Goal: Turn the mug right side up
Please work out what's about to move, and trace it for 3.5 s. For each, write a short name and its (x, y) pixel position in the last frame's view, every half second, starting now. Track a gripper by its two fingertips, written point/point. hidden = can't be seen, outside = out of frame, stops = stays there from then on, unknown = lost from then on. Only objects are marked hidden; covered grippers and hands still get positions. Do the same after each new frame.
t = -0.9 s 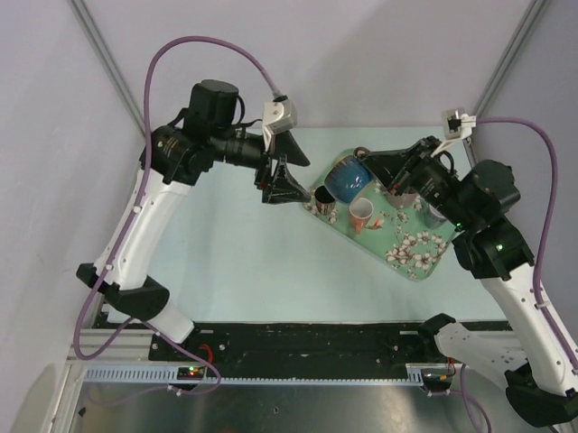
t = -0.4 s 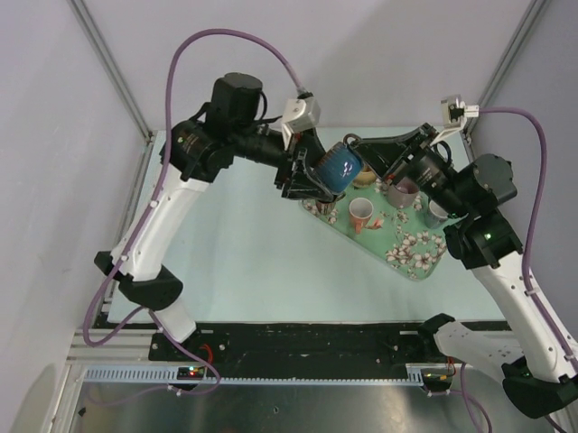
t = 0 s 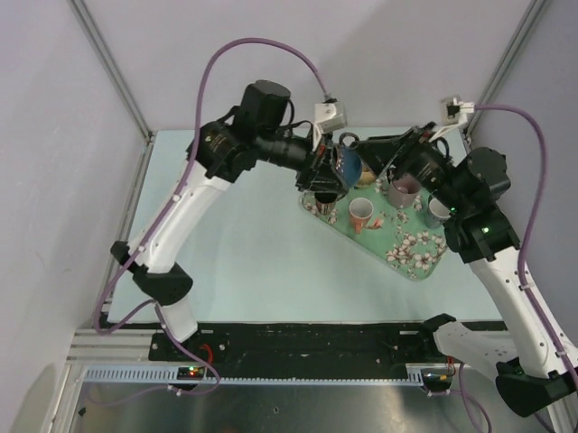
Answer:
blue mug: (342, 166) hidden hidden hidden hidden (387, 240) stops
robot's left gripper: (348, 186)/(348, 189) (384, 234)/(384, 237) (392, 254)/(391, 257) (383, 255)/(382, 258) (390, 237)/(386, 259) (397, 200)/(392, 233) (248, 163)/(273, 184) (176, 230)/(210, 234)
robot's right gripper: (354, 141)/(369, 138) (459, 187)/(486, 215) (476, 206)/(508, 232) (478, 207)/(513, 232) (477, 206)/(512, 231) (470, 199)/(507, 220) (427, 219)/(461, 231) (414, 244)/(444, 260)

